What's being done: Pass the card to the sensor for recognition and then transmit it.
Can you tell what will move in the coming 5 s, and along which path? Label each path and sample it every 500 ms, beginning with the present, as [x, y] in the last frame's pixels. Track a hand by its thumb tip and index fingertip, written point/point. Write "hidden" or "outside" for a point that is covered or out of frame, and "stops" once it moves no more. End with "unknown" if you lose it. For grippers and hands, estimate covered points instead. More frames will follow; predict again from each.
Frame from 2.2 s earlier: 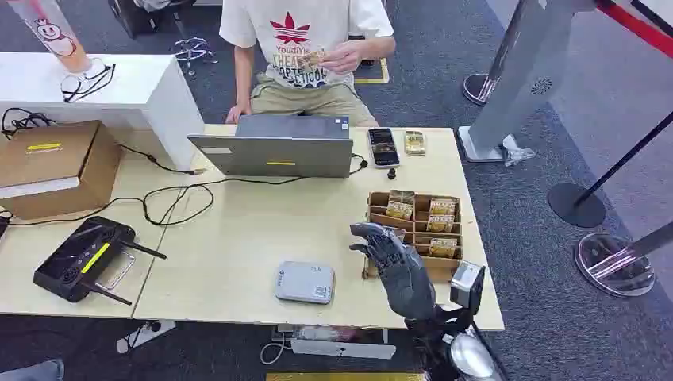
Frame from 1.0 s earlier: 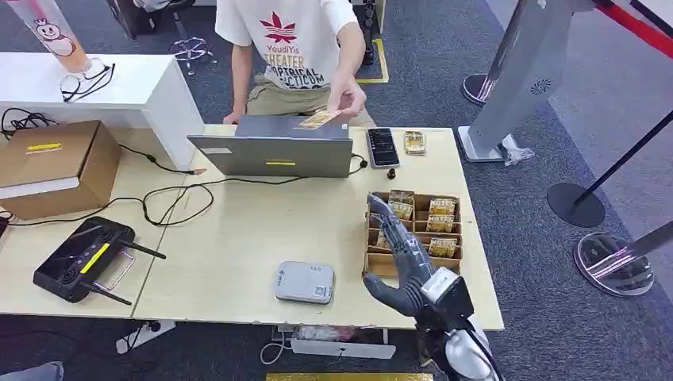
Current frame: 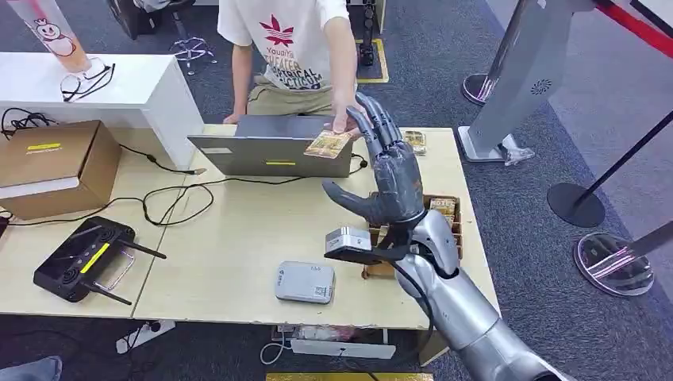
yellow printed card: [328, 144] [330, 154] [338, 156] [345, 156] [341, 164] [327, 188] [308, 224] [293, 242] [284, 252] [284, 261] [289, 272]
robot hand: [325, 184]/[349, 108] [329, 180]/[349, 108] [336, 169]/[344, 125] [344, 157]/[339, 149] [341, 161]/[338, 149] [329, 181]/[326, 167] [310, 213]/[306, 200] [293, 232]/[289, 219] [283, 242]/[280, 230] [282, 252]/[280, 241] [287, 263]/[284, 253]
human hand on the left: [244, 116]/[233, 124] [244, 116]/[233, 124] [244, 116]/[233, 124] [244, 116]/[233, 124] [244, 116]/[233, 124] [247, 115]/[236, 123] [256, 111]/[245, 120] [263, 110]/[252, 119] [264, 108]/[256, 116] [259, 109]/[251, 118] [250, 114]/[241, 123]
human hand on the right: [338, 130]/[346, 135] [340, 137]/[350, 141] [345, 140]/[355, 144] [345, 143]/[357, 147] [330, 114]/[336, 115] [320, 83]/[316, 83] [354, 99]/[360, 108] [373, 109]/[381, 118] [353, 108]/[359, 116] [339, 105]/[343, 113] [335, 111]/[340, 119]

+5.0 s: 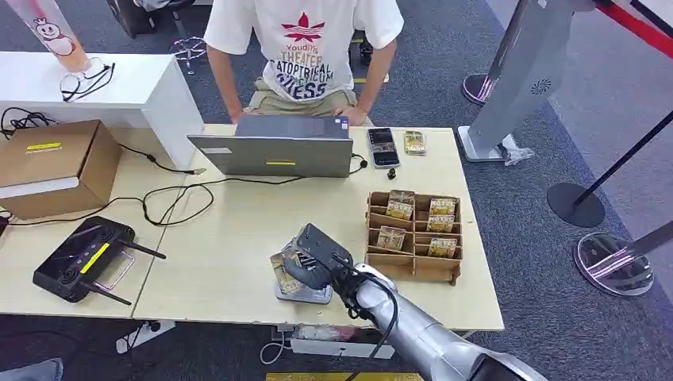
yellow printed card: [289, 272] [296, 268] [302, 263] [307, 265] [312, 265] [317, 263] [317, 265] [316, 269] [317, 274] [318, 278] [318, 281]
robot hand: [287, 263]/[284, 253] [294, 259]/[293, 248] [301, 254]/[300, 243] [305, 256]/[305, 245] [310, 256]/[310, 245] [314, 255]/[316, 244] [314, 256]/[315, 246] [313, 260]/[314, 249] [314, 264]/[315, 254] [315, 268]/[316, 258] [313, 272]/[316, 262]

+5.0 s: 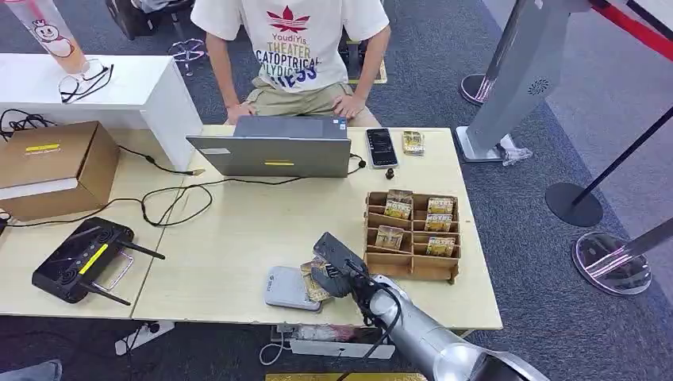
yellow printed card: [318, 281] [314, 260] [310, 238] [306, 217] [336, 155] [357, 97] [355, 101] [351, 115] [330, 84] [396, 115] [413, 135]
robot hand: [313, 272]/[316, 262] [311, 250]/[312, 239] [309, 228]/[308, 216] [307, 206]/[305, 194] [339, 146]/[337, 131] [359, 88]/[359, 70] [355, 95]/[355, 77] [351, 111]/[352, 92] [333, 135]/[354, 78] [322, 137]/[349, 68] [323, 132]/[361, 51]
human hand on the right: [333, 103]/[336, 113] [335, 104]/[338, 114] [336, 105]/[340, 115] [338, 106]/[342, 116] [323, 81]/[333, 93] [329, 64]/[341, 73] [335, 104]/[346, 112] [338, 117]/[349, 125] [323, 81]/[328, 89] [390, 104]/[399, 107] [411, 118]/[419, 122]

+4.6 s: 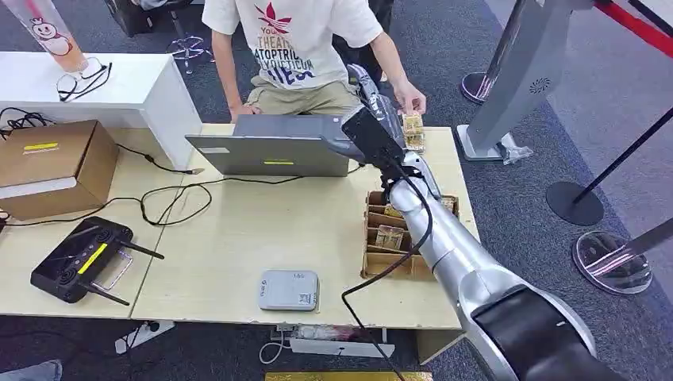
yellow printed card: [413, 125] [413, 138] stops
robot hand: [321, 137]/[348, 66] [324, 130]/[364, 47] [357, 164]/[409, 80] [373, 199]/[426, 121] [381, 225]/[431, 155] [388, 231]/[438, 165] [399, 226]/[438, 171] [417, 220]/[431, 191] [425, 215]/[432, 188] [431, 212]/[438, 181] [439, 212]/[445, 183]
human hand on the left: [261, 109]/[252, 116] [263, 111]/[254, 116] [263, 111]/[254, 116] [263, 111]/[254, 116] [262, 111]/[254, 116] [260, 112]/[250, 118] [253, 113]/[243, 121] [254, 113]/[244, 120] [256, 113]/[246, 120] [253, 113]/[242, 121] [249, 113]/[239, 122]
human hand on the right: [408, 112]/[419, 114] [412, 120]/[420, 124] [396, 115]/[405, 119] [360, 108]/[366, 114] [332, 103]/[335, 111] stops

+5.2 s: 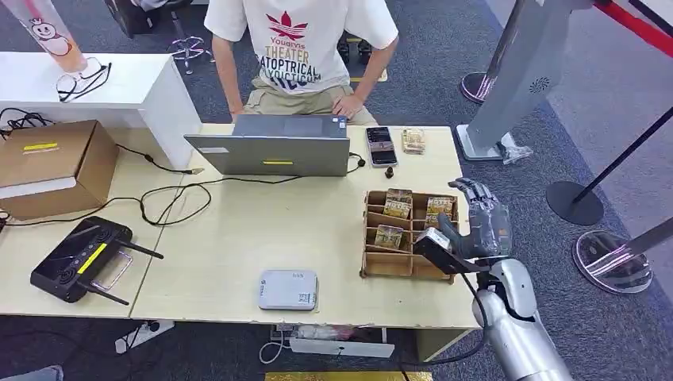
robot hand: [441, 216]/[448, 184] [441, 218]/[448, 186] [438, 219]/[443, 184] [440, 218]/[441, 194] [441, 218]/[441, 196] [442, 219]/[442, 195] [442, 219]/[442, 196] [440, 220]/[440, 200] [439, 220]/[439, 201] [439, 220]/[438, 203] [438, 218]/[437, 205]
human hand on the left: [249, 113]/[239, 122] [257, 112]/[247, 119] [262, 111]/[252, 117] stops

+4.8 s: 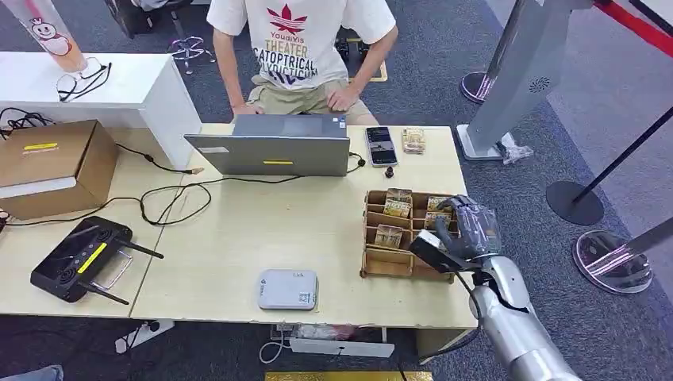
wooden card organizer: [411, 236] [410, 234] [409, 232] [408, 226] [408, 220] stops
yellow hotel card: [439, 223] [437, 220] [435, 217] [438, 210] [443, 204] hidden hidden hidden hidden hidden [400, 101]
robot hand: [439, 219]/[437, 206] [437, 216]/[435, 204] [435, 213]/[433, 202] [440, 204]/[436, 196] [450, 189]/[443, 185] [453, 178]/[446, 175] [450, 153]/[442, 150] [438, 106]/[429, 104] [427, 78]/[417, 77] [417, 79]/[409, 77] [409, 89]/[403, 74]
human hand on the right: [327, 99]/[331, 107] [327, 99]/[332, 108] [328, 100]/[332, 108] [328, 100]/[332, 108] [328, 100]/[332, 108] [328, 99]/[332, 108] [331, 86]/[336, 93] [362, 86]/[371, 104] [393, 101]/[401, 123] [400, 106]/[407, 127] [395, 100]/[406, 111]

